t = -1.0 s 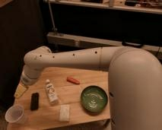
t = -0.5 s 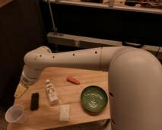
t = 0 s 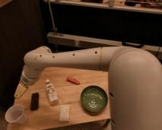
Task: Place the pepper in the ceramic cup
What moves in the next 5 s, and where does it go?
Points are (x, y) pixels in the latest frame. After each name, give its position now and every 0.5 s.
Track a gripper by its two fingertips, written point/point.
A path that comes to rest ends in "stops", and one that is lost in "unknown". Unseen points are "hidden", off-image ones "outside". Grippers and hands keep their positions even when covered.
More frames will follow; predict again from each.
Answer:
robot's right gripper: (17, 96)/(31, 82) (17, 96)/(31, 82) (17, 96)/(31, 82) (23, 93)/(28, 88) (26, 91)/(27, 90) (27, 90)/(28, 89) (29, 90)/(30, 89) (30, 90)/(31, 89) (29, 91)/(37, 83) (39, 80)/(54, 65) (49, 75)/(62, 63)

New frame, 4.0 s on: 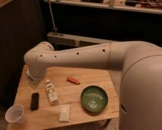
robot's right gripper: (29, 91)/(37, 83) (39, 80)/(54, 65) (49, 75)/(62, 63) (51, 80)/(65, 68) (52, 80)/(69, 66) (53, 82)/(69, 68) (55, 84)/(70, 70) (55, 85)/(70, 71) stops

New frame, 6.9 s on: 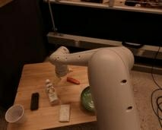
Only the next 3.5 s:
robot's right gripper: (55, 85)/(69, 72) (57, 83)/(72, 72) (60, 81)/(74, 71) (62, 80)/(76, 71) (63, 81)/(76, 70) (61, 82)/(74, 70) (64, 80)/(73, 73) (63, 81)/(71, 73)

